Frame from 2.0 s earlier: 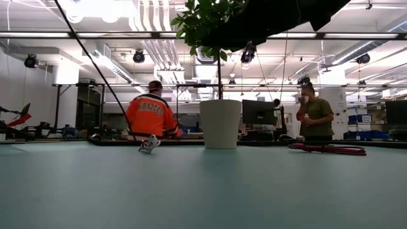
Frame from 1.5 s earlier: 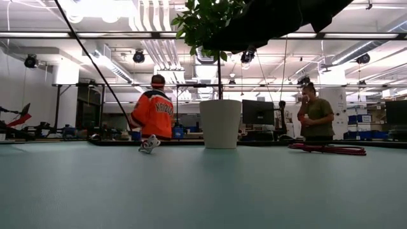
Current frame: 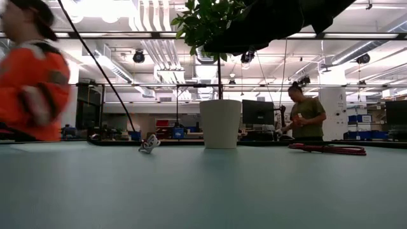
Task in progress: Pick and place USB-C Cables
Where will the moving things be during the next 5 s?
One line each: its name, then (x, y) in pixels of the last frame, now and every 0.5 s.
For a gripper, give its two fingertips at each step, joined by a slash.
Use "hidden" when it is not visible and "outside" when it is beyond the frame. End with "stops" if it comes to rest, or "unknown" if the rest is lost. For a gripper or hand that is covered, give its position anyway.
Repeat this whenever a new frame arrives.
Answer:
left gripper: outside outside outside (62, 17)/(67, 13) (101, 39)/(110, 35) (137, 72)/(149, 69) (144, 103)/(156, 102) (140, 123)/(155, 122) (142, 132)/(162, 130) (139, 151)/(158, 151) (142, 149)/(151, 152)
right gripper: (205, 51)/(203, 46) (205, 51)/(203, 46) (195, 31)/(193, 26) (185, 12)/(183, 7) (190, 45)/(187, 37) (203, 53)/(199, 47) (223, 36)/(220, 31) (241, 24)/(239, 20) (252, 20)/(250, 17) stops

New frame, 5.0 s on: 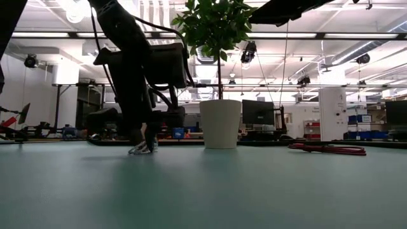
white coiled USB-C cable: (143, 147) (155, 93) (169, 51) (177, 22) (177, 2) (141, 11) (62, 31) hidden hidden hidden hidden
left gripper: (142, 149)/(151, 152) (160, 96)/(167, 96) (177, 54)/(182, 52) outside outside outside outside outside outside outside outside
right gripper: (250, 23)/(248, 20) (249, 23)/(248, 20) (249, 24)/(247, 21) (249, 25)/(247, 22) (249, 25)/(247, 23) (250, 27)/(248, 24) (251, 30)/(249, 27) (252, 32)/(250, 30) stops

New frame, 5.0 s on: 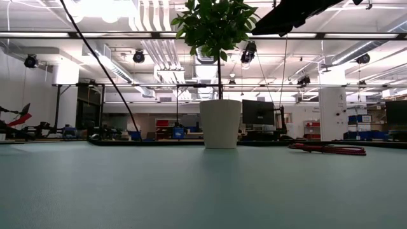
red coiled USB-C cable: (328, 149) (328, 149) (328, 149) (328, 149) (328, 149) (328, 149) (321, 144) (299, 119) (258, 72) (226, 34) (212, 22)
left gripper: outside outside outside outside outside (113, 45)/(120, 40) (118, 41)/(124, 35) (124, 37)/(132, 29) (136, 34)/(145, 24) (154, 23)/(158, 14) (173, 12)/(175, 2)
right gripper: (253, 34)/(251, 31) (253, 35)/(251, 32) (253, 36)/(253, 30) (261, 56)/(265, 46) (284, 100)/(287, 93) (307, 144)/(310, 140) (305, 146)/(308, 144) (286, 118)/(289, 115) (248, 65)/(250, 61) (217, 20)/(217, 16) (208, 7)/(208, 4)

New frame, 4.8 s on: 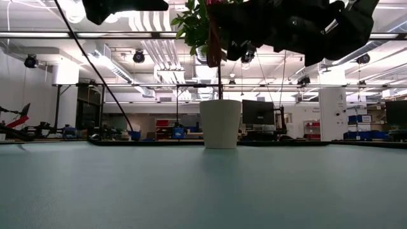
red coiled USB-C cable: (213, 27) (209, 14) (204, 17) (203, 19) (203, 20) (202, 17) (165, 23) (128, 19) (107, 8) hidden hidden
left gripper: (168, 8)/(165, 0) (181, 20)/(189, 4) (201, 13)/(204, 1) (206, 10)/(208, 1) (207, 8)/(209, 2) (205, 3)/(206, 0) (173, 18)/(177, 12) (131, 17)/(135, 11) (95, 1)/(99, 0) outside outside
right gripper: (208, 11)/(207, 6) (208, 0)/(209, 0) (203, 0)/(204, 0) (202, 1)/(203, 0) (202, 1)/(203, 0) (209, 11)/(213, 0) (217, 19)/(222, 6) (223, 24)/(228, 10) (220, 15)/(226, 6) (215, 2)/(220, 0) (215, 5)/(220, 0)

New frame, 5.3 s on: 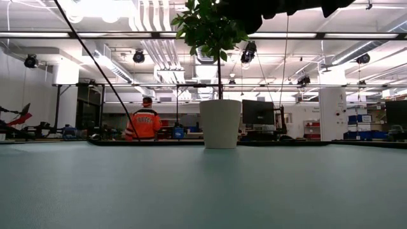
right gripper: (217, 10)/(221, 0) (221, 20)/(225, 7) (222, 23)/(226, 9) (222, 24)/(226, 10) (223, 25)/(226, 11) (223, 25)/(226, 11) (223, 25)/(226, 11) (223, 25)/(226, 11) (223, 25)/(227, 11) (225, 22)/(232, 8) (229, 27)/(238, 16)

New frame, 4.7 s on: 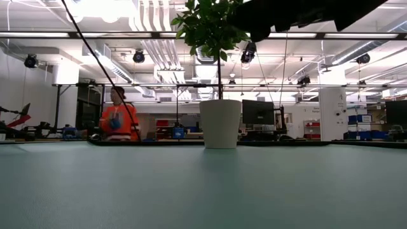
left gripper: outside (117, 12)/(121, 7) (103, 33)/(107, 28) (89, 54)/(93, 49) (83, 59)/(86, 54) (82, 54)/(84, 48) (81, 52)/(84, 47) (81, 59)/(84, 54) (81, 68)/(84, 63) (81, 75)/(85, 70) (81, 81)/(84, 76)
right gripper: (227, 22)/(235, 8) (231, 31)/(240, 20) (242, 41)/(249, 32) (253, 51)/(258, 44) (270, 51)/(274, 45) (291, 45)/(295, 38) (308, 39)/(311, 32) (314, 37)/(317, 29) (312, 41)/(318, 31) stops

